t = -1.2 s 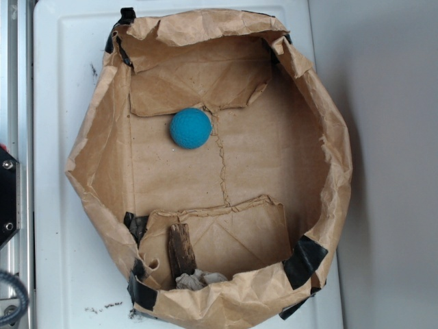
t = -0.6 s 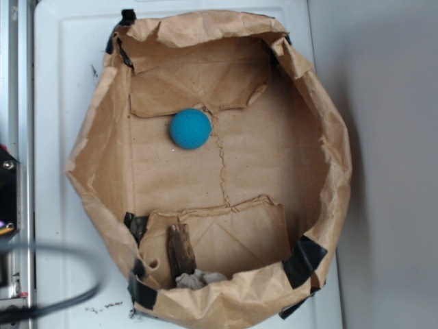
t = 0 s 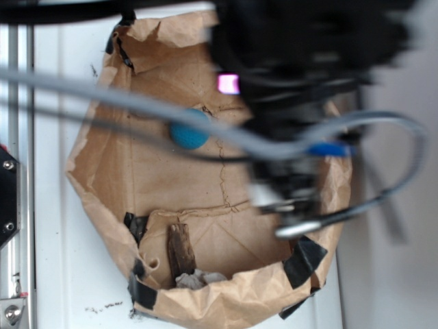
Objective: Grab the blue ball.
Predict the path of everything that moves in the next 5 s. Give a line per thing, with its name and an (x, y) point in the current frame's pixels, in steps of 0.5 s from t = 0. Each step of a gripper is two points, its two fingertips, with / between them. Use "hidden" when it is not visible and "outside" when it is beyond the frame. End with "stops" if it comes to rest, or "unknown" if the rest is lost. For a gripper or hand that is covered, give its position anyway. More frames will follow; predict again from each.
robot's right gripper: (234, 94)/(262, 185) (267, 100)/(297, 185) (256, 92)/(289, 170) (241, 66)/(277, 136) (213, 74)/(244, 136) (206, 83)/(232, 141) (196, 87)/(216, 143) (203, 102)/(214, 132) (208, 100)/(215, 116) (211, 70)/(221, 87) (207, 66)/(218, 85)

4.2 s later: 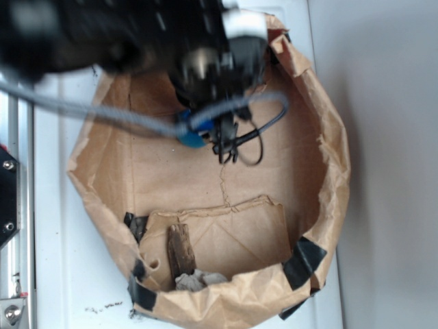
robot's right gripper: (207, 89)/(215, 105) (210, 69)/(220, 87) (202, 70)/(215, 96) (203, 90)/(227, 150) (205, 93)/(227, 153) (192, 76)/(210, 135) (189, 73)/(204, 131) (185, 73)/(200, 132) (191, 87)/(204, 148) (191, 90)/(204, 152) (192, 91)/(203, 150)

